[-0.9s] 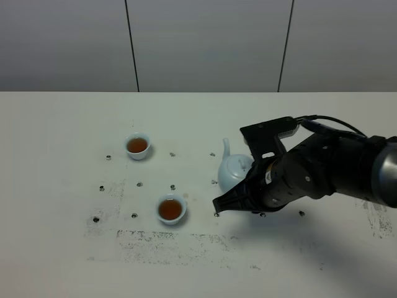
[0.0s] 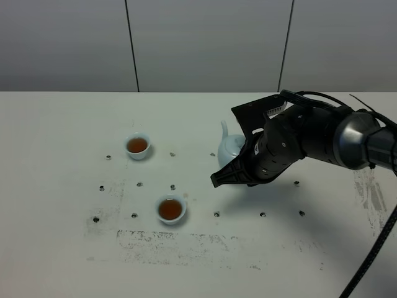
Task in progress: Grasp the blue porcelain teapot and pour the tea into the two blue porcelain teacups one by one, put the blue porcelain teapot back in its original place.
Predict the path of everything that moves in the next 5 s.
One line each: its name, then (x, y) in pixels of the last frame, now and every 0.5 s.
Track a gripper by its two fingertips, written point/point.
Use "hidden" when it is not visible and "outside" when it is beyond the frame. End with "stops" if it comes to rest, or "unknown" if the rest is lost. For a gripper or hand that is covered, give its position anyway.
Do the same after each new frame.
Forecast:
pale blue porcelain teapot: (236, 155) (220, 162) (216, 168) stops
black robot gripper: (244, 171)/(251, 166) (229, 179)/(235, 174) (226, 184)/(232, 179) (225, 186)/(233, 180) (225, 187)/(237, 177) (227, 185)/(245, 171) (259, 142)/(278, 124) outside outside outside outside

